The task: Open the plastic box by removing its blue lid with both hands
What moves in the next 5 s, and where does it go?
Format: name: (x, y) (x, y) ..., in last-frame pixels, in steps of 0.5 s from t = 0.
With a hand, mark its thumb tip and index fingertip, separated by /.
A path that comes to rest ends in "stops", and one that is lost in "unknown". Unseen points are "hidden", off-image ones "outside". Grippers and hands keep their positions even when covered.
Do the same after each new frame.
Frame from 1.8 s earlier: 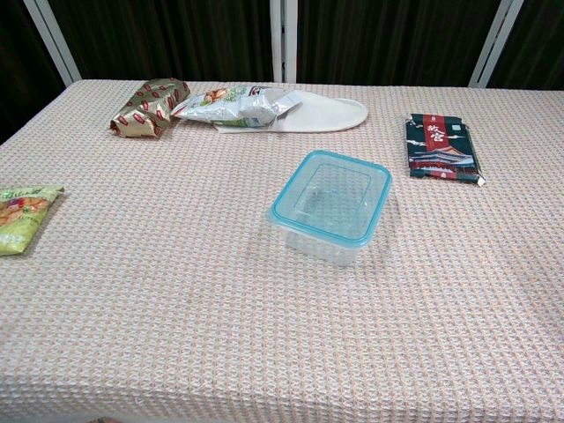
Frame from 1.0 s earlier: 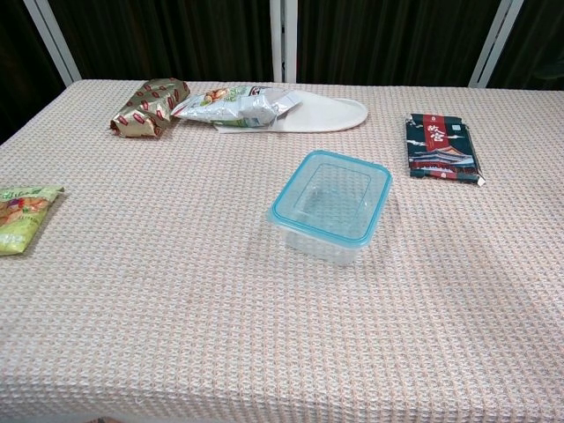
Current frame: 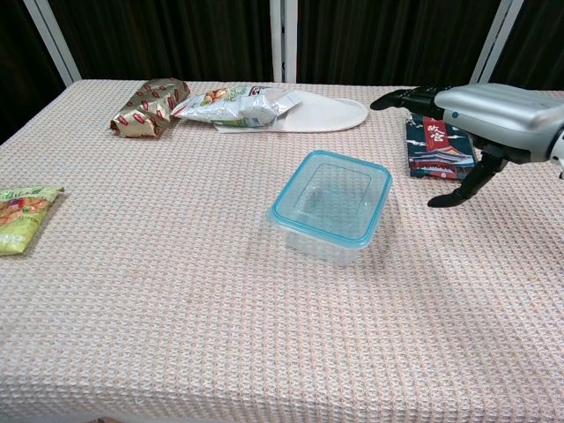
clear plastic box: (329, 211) (328, 211) (294, 199) (297, 200) (297, 200) (301, 197) (318, 186) stops
blue plastic lid: (331, 196) (330, 196) (293, 186) (297, 186) (297, 186) (302, 183) (320, 172) stops
left robot hand: outside outside outside outside outside outside outside (122, 170)/(197, 69) (251, 186)/(331, 116) (266, 201)/(336, 137) (273, 201)/(339, 142)
right robot hand: (429, 204)/(371, 107) (389, 183)/(331, 100) (318, 162)/(262, 85) (317, 133)/(268, 71) (303, 206)/(226, 136) (303, 262)/(207, 184) (371, 240)/(288, 150) (425, 200)/(353, 86) outside outside outside

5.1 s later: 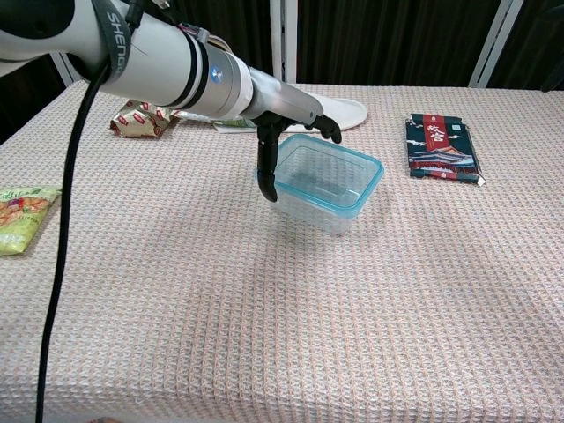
clear plastic box: (318, 188) (305, 188) (265, 185) (273, 191) (281, 193) (285, 195) (285, 195) (285, 193) (284, 192) (283, 190) (280, 187)
blue plastic lid: (320, 173) (306, 173) (266, 171) (272, 177) (281, 180) (285, 182) (285, 182) (285, 180) (284, 177) (283, 173) (280, 169)
left robot hand: (274, 200)/(339, 142) (269, 207)/(324, 151) (235, 211)/(280, 148) (244, 220)/(284, 153) (253, 222)/(292, 154) (258, 223)/(296, 154) (259, 224)/(295, 154) (259, 223)/(296, 156) (259, 222)/(297, 156) (258, 220)/(295, 154) (254, 217)/(291, 151)
right robot hand: outside (522, 184)/(480, 64) (402, 220)/(356, 135) (345, 220)/(323, 174) (331, 224)/(315, 185) (322, 227)/(308, 191) (319, 225)/(306, 189) (321, 218)/(310, 180) (323, 211)/(315, 172) (323, 205)/(316, 165) (319, 196)/(314, 155)

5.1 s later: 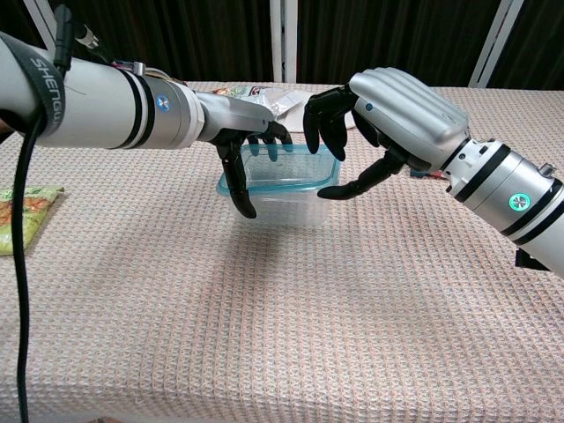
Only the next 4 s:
clear plastic box: (279, 187) (276, 184) (285, 184) (292, 195) (292, 200) stops
blue plastic lid: (279, 168) (276, 167) (285, 167) (290, 159) (292, 145) (317, 135) (370, 126) (440, 162) (429, 181)
left robot hand: (254, 217)/(290, 151) (250, 215)/(291, 141) (253, 217)/(295, 141) (252, 221)/(303, 142) (246, 211)/(297, 134) (237, 198)/(286, 122) (226, 188)/(272, 112) (204, 168)/(245, 91) (113, 122)/(134, 32)
right robot hand: (318, 194)/(313, 152) (316, 193)/(310, 152) (314, 190)/(310, 151) (316, 165)/(321, 149) (317, 158)/(340, 152) (344, 149)/(373, 147) (392, 140)/(426, 144) (457, 176)/(435, 137) outside

